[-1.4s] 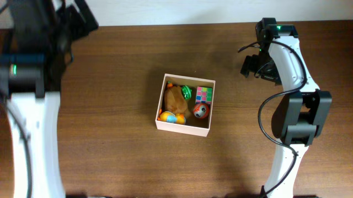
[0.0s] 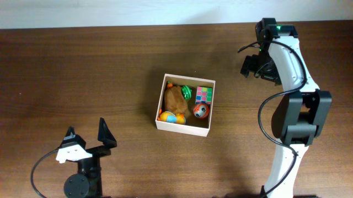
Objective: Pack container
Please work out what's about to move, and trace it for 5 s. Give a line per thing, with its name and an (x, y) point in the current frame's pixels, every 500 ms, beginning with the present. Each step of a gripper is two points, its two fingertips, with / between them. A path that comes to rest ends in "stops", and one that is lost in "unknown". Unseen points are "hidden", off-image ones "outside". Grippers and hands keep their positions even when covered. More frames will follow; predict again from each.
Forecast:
robot's left gripper: (73, 127)/(101, 119) (81, 130)/(108, 123) stops
robot's right gripper: (248, 76)/(273, 84) (248, 76)/(273, 84) (248, 76)/(273, 84) (248, 76)/(273, 84) (238, 63)/(266, 69) (249, 29)/(282, 39) (258, 81)/(288, 86) (251, 116)/(279, 116) (243, 123)/(269, 123) (241, 125)/(267, 124) (240, 125)/(266, 124)

